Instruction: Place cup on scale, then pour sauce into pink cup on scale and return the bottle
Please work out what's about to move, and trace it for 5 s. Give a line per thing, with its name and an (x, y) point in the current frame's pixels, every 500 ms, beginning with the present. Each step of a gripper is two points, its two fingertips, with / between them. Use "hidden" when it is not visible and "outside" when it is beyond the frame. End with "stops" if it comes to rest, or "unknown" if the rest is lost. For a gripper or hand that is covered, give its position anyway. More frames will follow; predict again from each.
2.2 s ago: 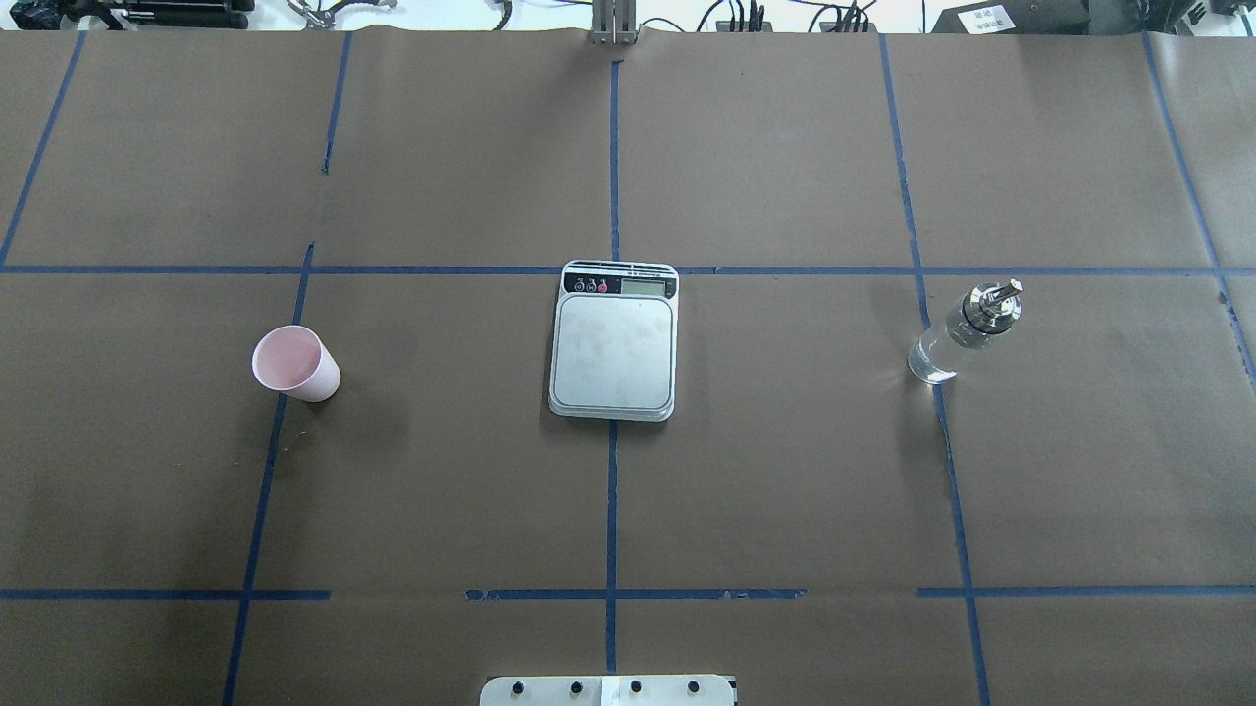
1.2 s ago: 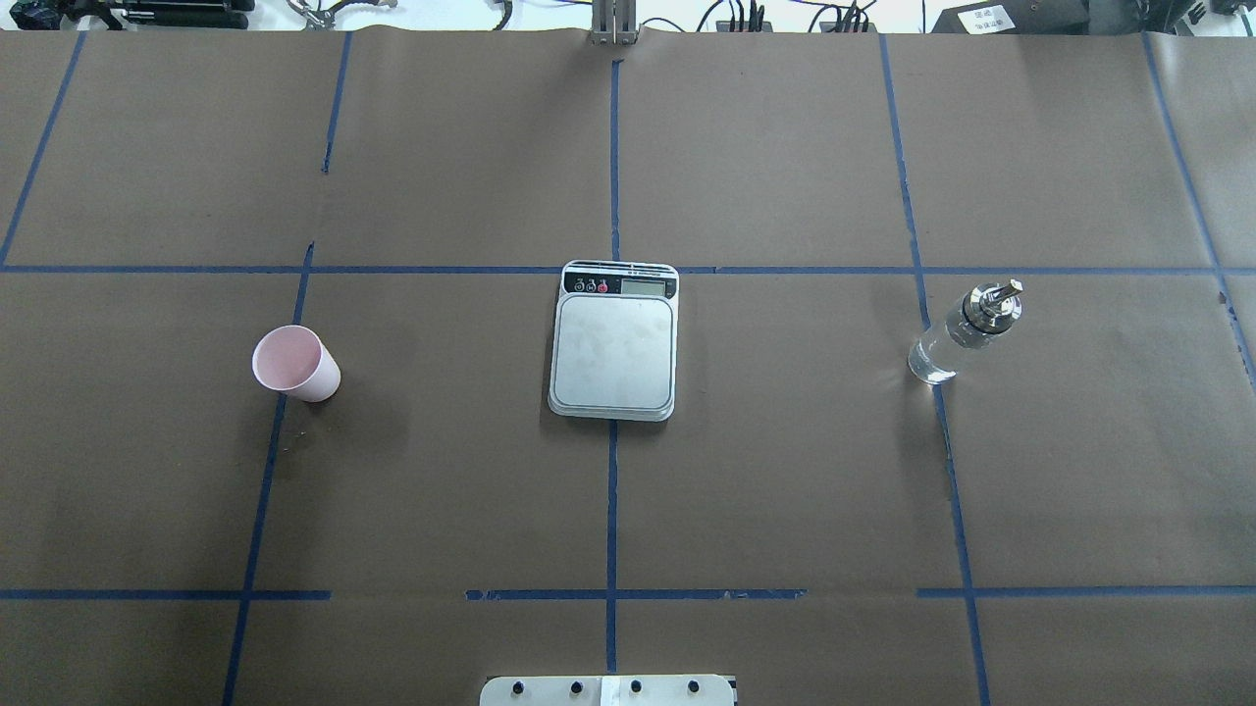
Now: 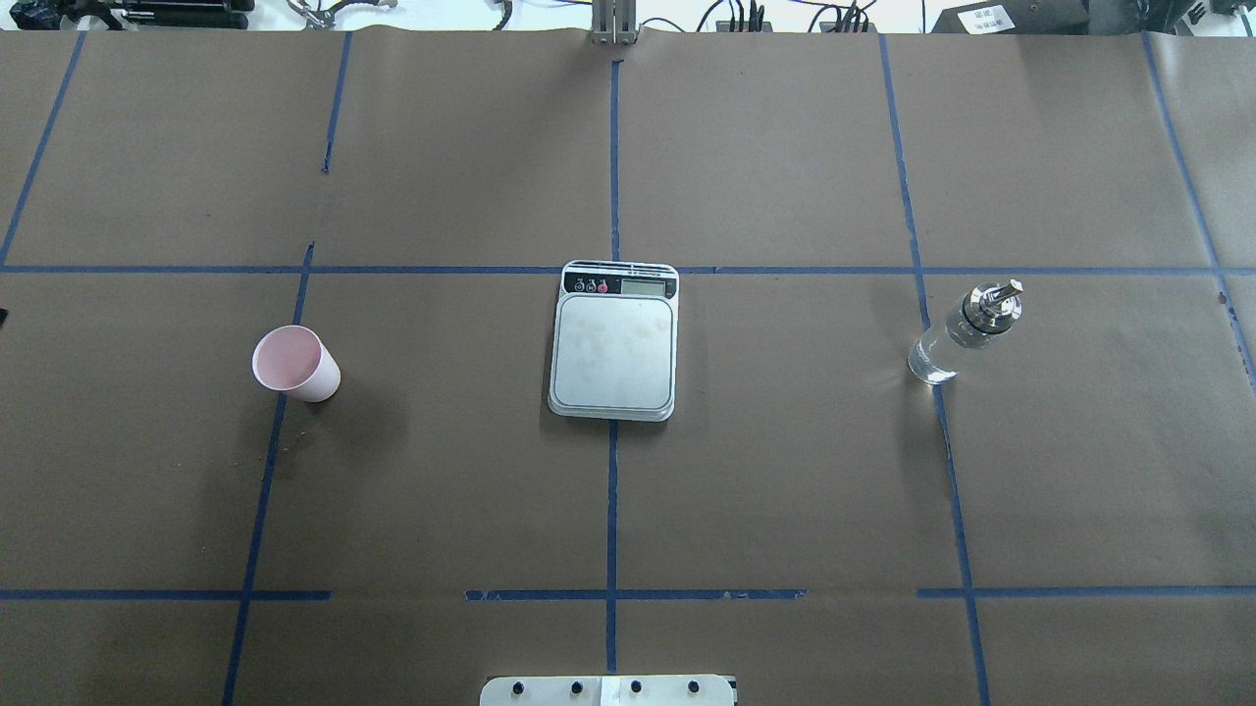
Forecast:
pink cup: (296, 365) (296, 365) (296, 365) (296, 365) (298, 359) (413, 337) (569, 324) (614, 329) stops
robot's left gripper: outside (138, 318)/(205, 322) (222, 360)/(292, 364) (231, 374)/(294, 377) (257, 375)/(271, 376) (363, 326)/(365, 326) (544, 334)/(547, 334) (577, 333)/(580, 333) (583, 336)/(586, 336) (569, 336)/(596, 330) (484, 334)/(522, 325)
robot's right gripper: outside outside outside outside outside outside outside outside outside outside (1231, 343)/outside

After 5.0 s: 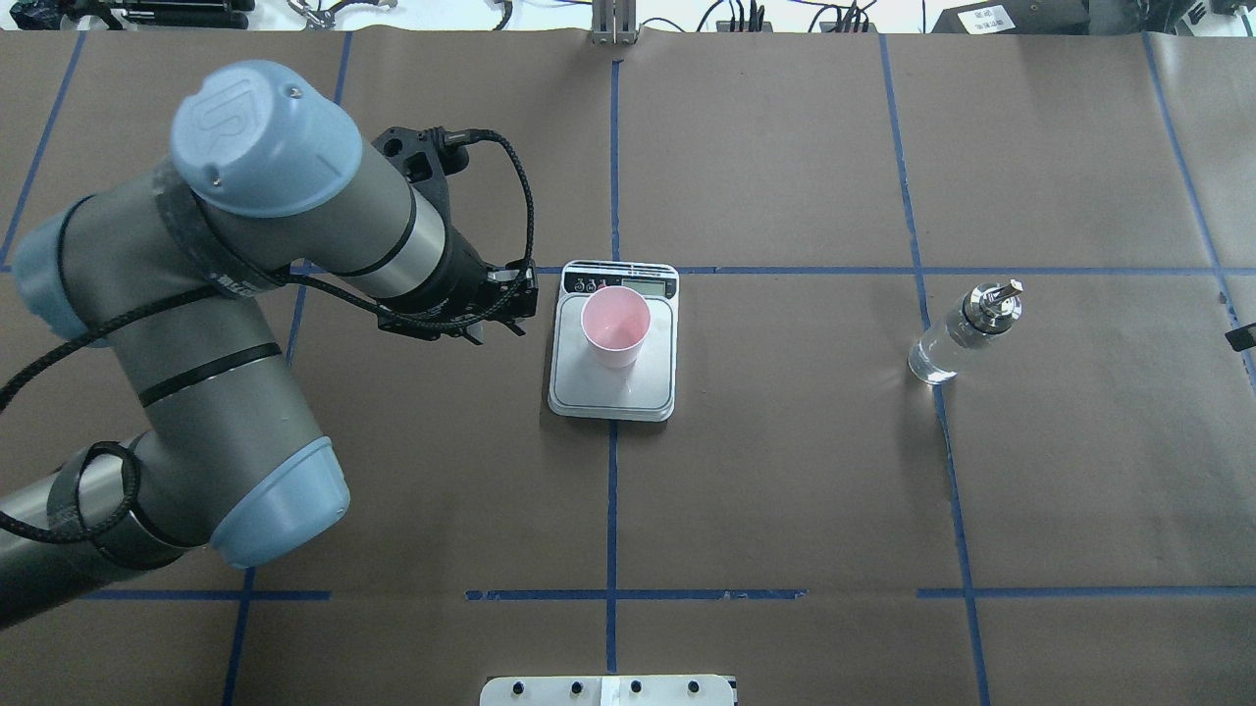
robot's left gripper: (481, 333)/(520, 324) (429, 306)/(466, 298) (404, 276)/(442, 268) (400, 253)/(440, 247) (382, 242)/(426, 240) (268, 213)/(311, 221) (93, 197)/(137, 215) (25, 213)/(69, 233) stops
robot's right gripper: (1227, 343)/outside (1082, 366)/(1128, 345) (973, 411)/(1021, 396) (932, 418)/(989, 403) (930, 411)/(997, 394) (941, 385)/(1012, 376) (945, 373)/(1015, 369) (936, 365)/(1007, 362) (919, 362)/(989, 358) (910, 354)/(980, 351) (921, 340)/(992, 338)

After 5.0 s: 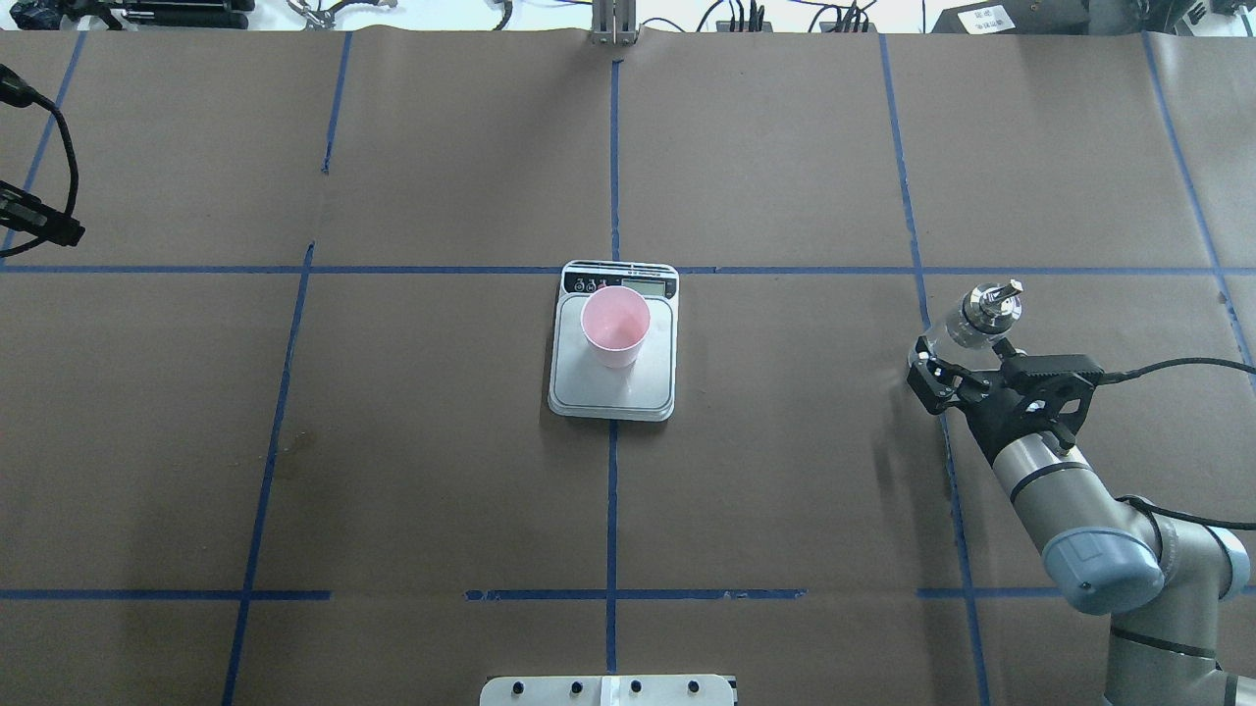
clear glass bottle with metal spout: (964, 333) (964, 333) (964, 333) (967, 327) (940, 314) (864, 294) (793, 277) (767, 275) (757, 284) (750, 294) (744, 300)
robot's right gripper: (921, 340)/(992, 338) (913, 327)/(984, 326) (915, 325)/(984, 323) (923, 318)/(973, 315) (898, 303)/(951, 295) (812, 283)/(868, 271) (761, 280)/(815, 263) (745, 282)/(798, 264) (743, 290)/(792, 266) (751, 301)/(790, 270) (745, 305)/(776, 269)

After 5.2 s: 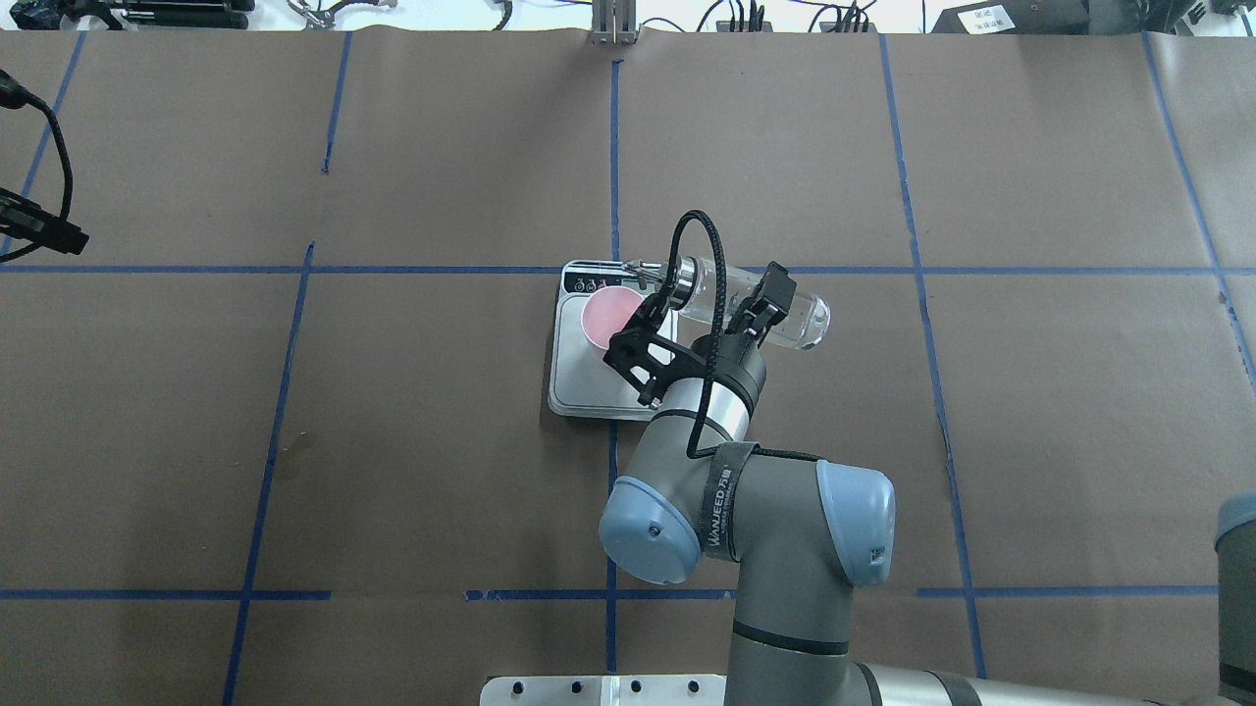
clear glass bottle with metal spout: (742, 302) (739, 296) (742, 291) (747, 284) (751, 280) (753, 278) (751, 273) (748, 271) (753, 269) (751, 279) (745, 297)
robot's right gripper: (744, 304)/(773, 267) (748, 298)/(771, 261) (756, 292)/(773, 255) (761, 277)/(770, 239) (774, 274)/(777, 236) (778, 271)/(776, 234) (777, 266)/(769, 228) (776, 264)/(767, 226) (775, 260)/(780, 222) (765, 273)/(791, 241) (735, 297)/(778, 273)

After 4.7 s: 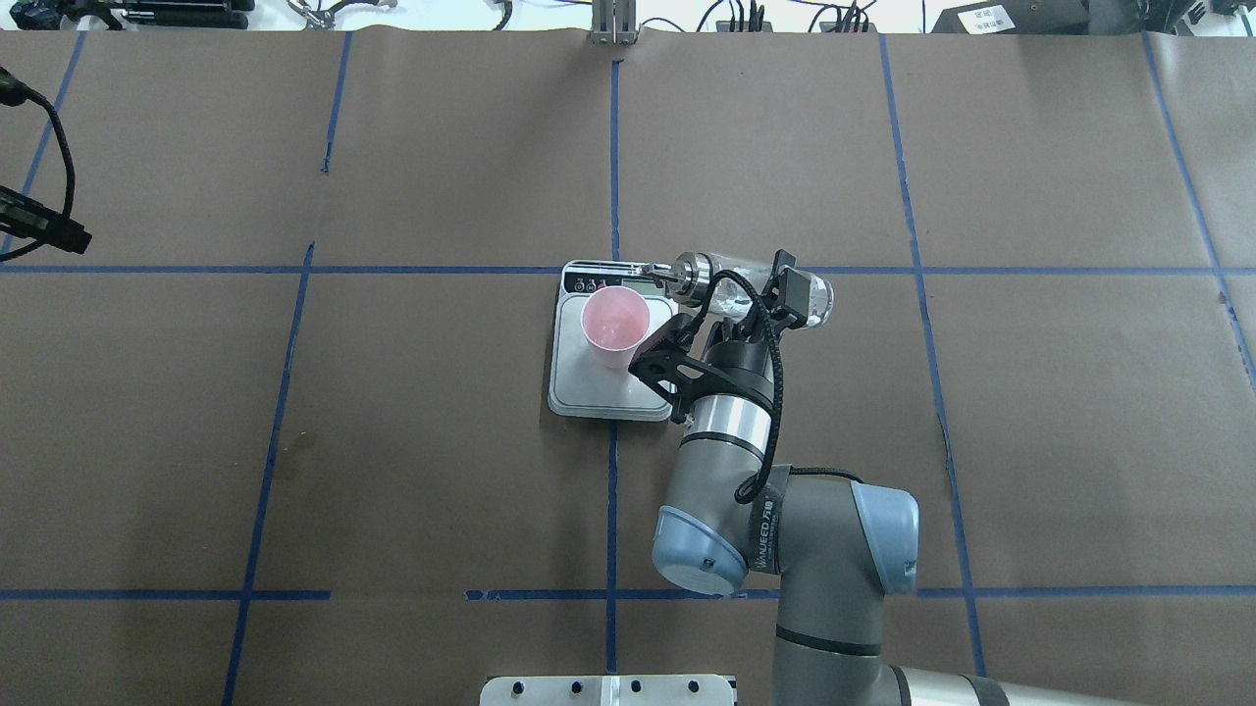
clear glass bottle with metal spout: (748, 288) (742, 306) (831, 329) (905, 341) (993, 343) (965, 340) (960, 339) (957, 346) (951, 355) stops
robot's right gripper: (748, 285)/(784, 257) (732, 305)/(781, 284) (803, 317)/(857, 303) (899, 330)/(952, 323) (951, 332)/(1001, 331) (913, 325)/(964, 325) (916, 325)/(967, 325) (912, 331)/(964, 331) (907, 343)/(958, 342) (896, 347)/(969, 346) (908, 362)/(982, 359)

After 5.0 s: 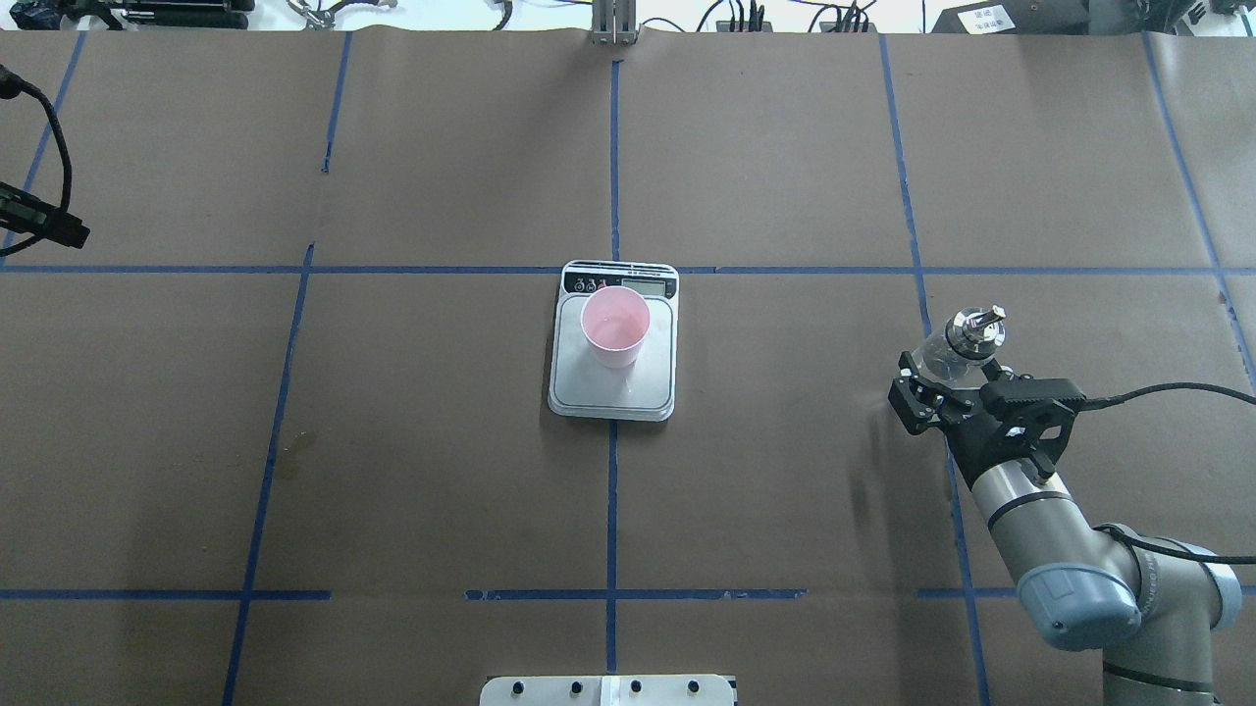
robot's left gripper: (31, 217)/(77, 235) (31, 218)/(77, 236) (31, 221)/(78, 239) (32, 228)/(78, 246) (10, 228)/(55, 246) outside outside outside outside outside outside
robot's right gripper: (908, 362)/(982, 360) (925, 406)/(998, 401) (970, 453)/(1041, 443) (1058, 448)/(1128, 432) (1219, 382)/outside outside outside outside outside outside outside

